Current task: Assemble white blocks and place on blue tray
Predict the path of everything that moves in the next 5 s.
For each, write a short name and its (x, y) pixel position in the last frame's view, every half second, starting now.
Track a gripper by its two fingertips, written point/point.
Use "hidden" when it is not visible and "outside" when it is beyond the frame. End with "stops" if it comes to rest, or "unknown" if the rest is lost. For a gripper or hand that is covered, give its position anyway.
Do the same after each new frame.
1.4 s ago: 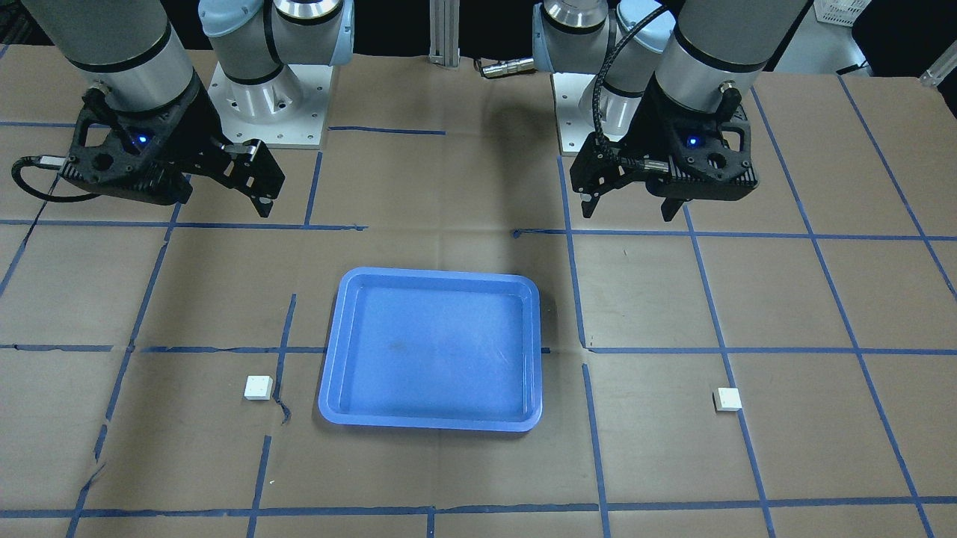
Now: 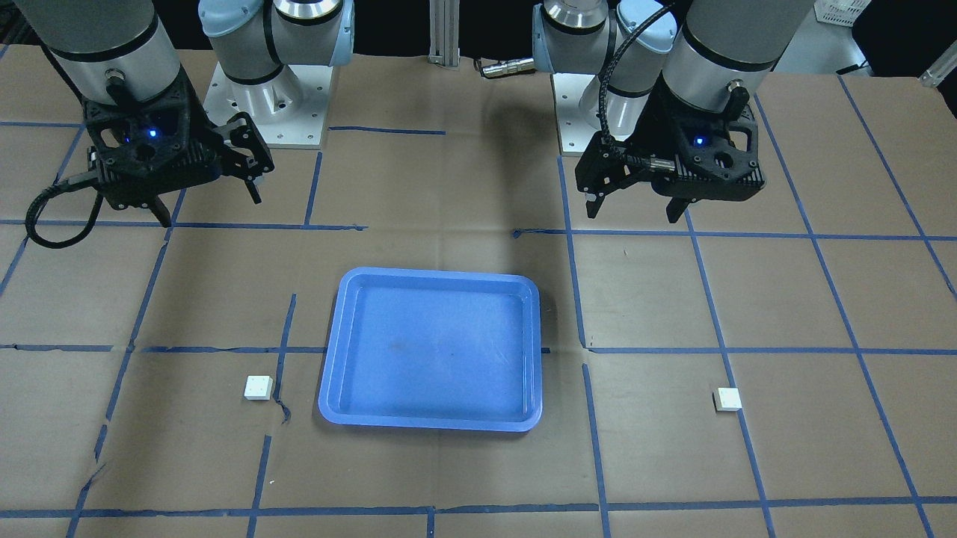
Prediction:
robot's left gripper: (666, 218)/(593, 214) (680, 224)/(607, 213) (717, 237)/(646, 208) (770, 259)/(707, 215) (794, 326)/(748, 270) (784, 392)/(755, 333) (768, 415)/(747, 358) (751, 421)/(733, 367) (735, 426)/(719, 374) (730, 422)/(718, 382) (730, 412)/(724, 392)
robot's right gripper: (254, 202)/(172, 225) (194, 228)/(133, 285) (154, 254)/(124, 322) (175, 287)/(161, 353) (195, 337)/(187, 402) (235, 368)/(228, 429) (254, 364)/(246, 420) (263, 357)/(254, 412) (265, 355)/(256, 409) (267, 358)/(259, 406) (265, 362)/(259, 401)

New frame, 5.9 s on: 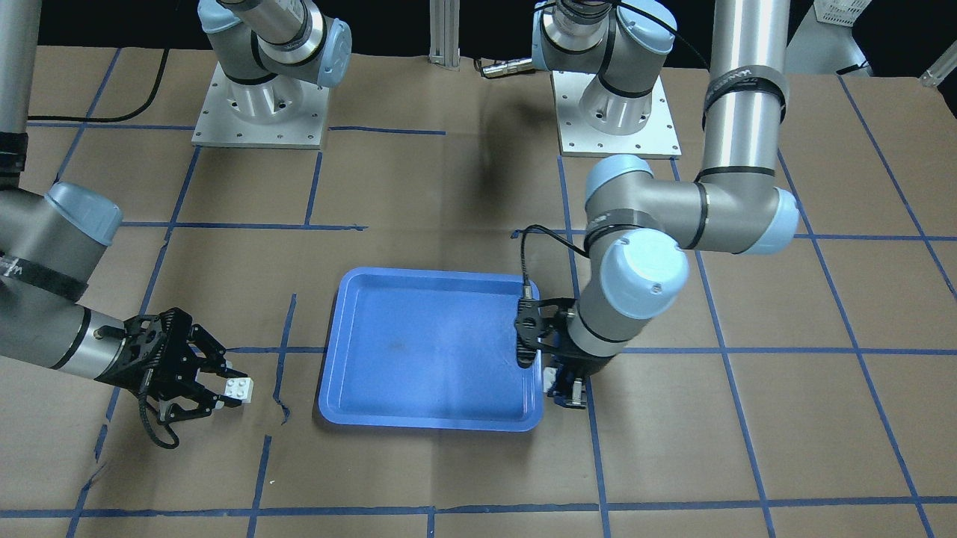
small white block: (238, 390) (240, 377) (241, 364) (248, 357) (258, 353) (274, 348) (331, 338) (376, 332) (402, 333) (420, 333) (421, 333)
small white block: (556, 383) (513, 367) (469, 352) (449, 343) stops
robot's left gripper: (555, 393)/(554, 372) (471, 354)/(471, 334) (452, 349)/(452, 330) (447, 354)/(446, 335) (446, 357)/(444, 326) (452, 347)/(448, 302) (497, 287)/(484, 239) (554, 239)/(521, 194) (608, 216)/(545, 186) (650, 206)/(579, 192) (663, 195)/(592, 188)
robot's right gripper: (246, 381)/(241, 403) (233, 372)/(225, 396) (246, 355)/(238, 378) (254, 348)/(247, 371) (258, 347)/(251, 370) (280, 340)/(275, 363) (331, 332)/(329, 352) (389, 323)/(387, 342) (420, 327)/(417, 345) stops

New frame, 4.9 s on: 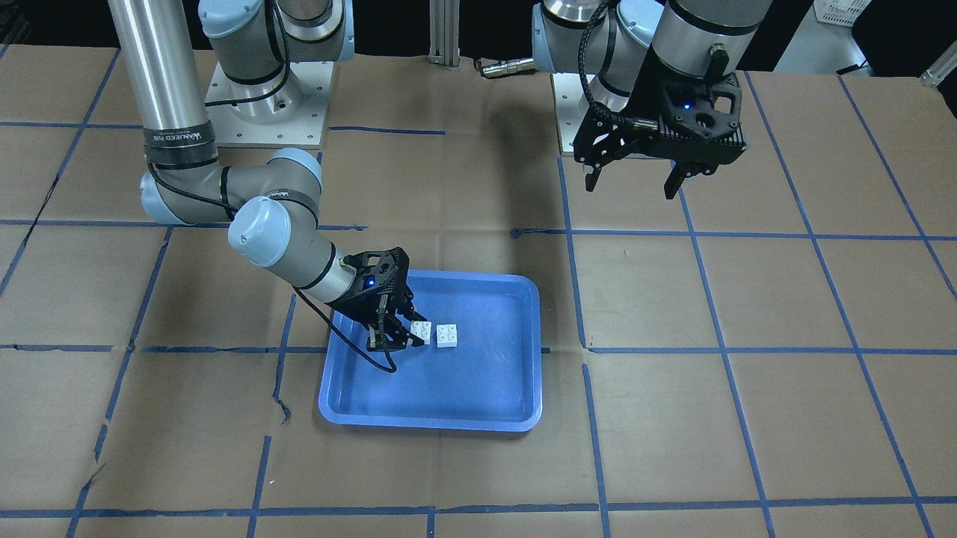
robot's right gripper: (425, 325)/(423, 344) (431, 325)/(428, 344) (431, 327)/(428, 346) (432, 327)/(429, 346) (436, 325)/(433, 343) (436, 325)/(433, 343) (436, 325)/(434, 344) (436, 326)/(434, 344) (436, 319)/(432, 349) (434, 315)/(428, 354) (431, 316)/(420, 364)

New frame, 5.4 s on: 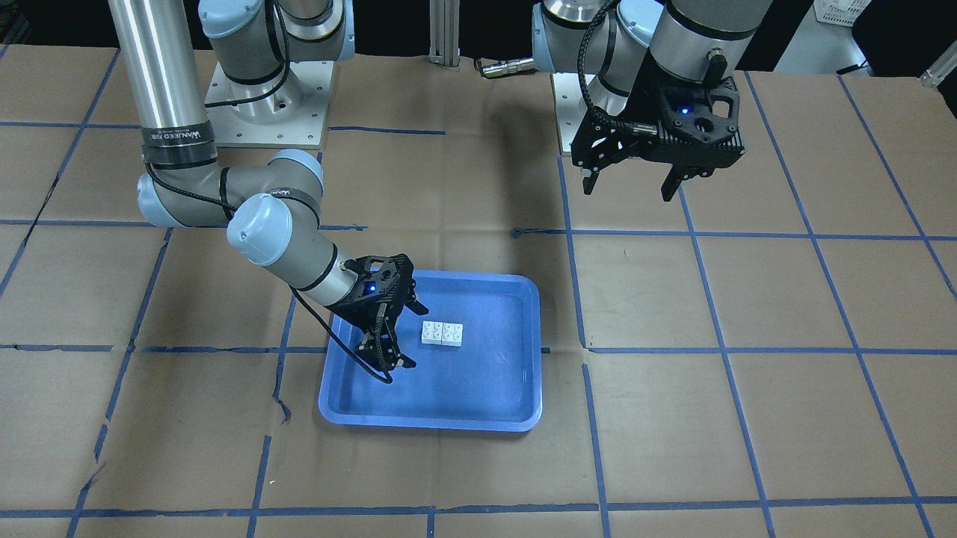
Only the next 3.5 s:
robot's right gripper: (426, 316)/(414, 364) (407, 307)/(389, 357) (369, 294)/(325, 338) (326, 282)/(261, 302) (288, 255)/(213, 260) (259, 213)/(179, 211) (259, 199)/(179, 195) (263, 196)/(184, 193)

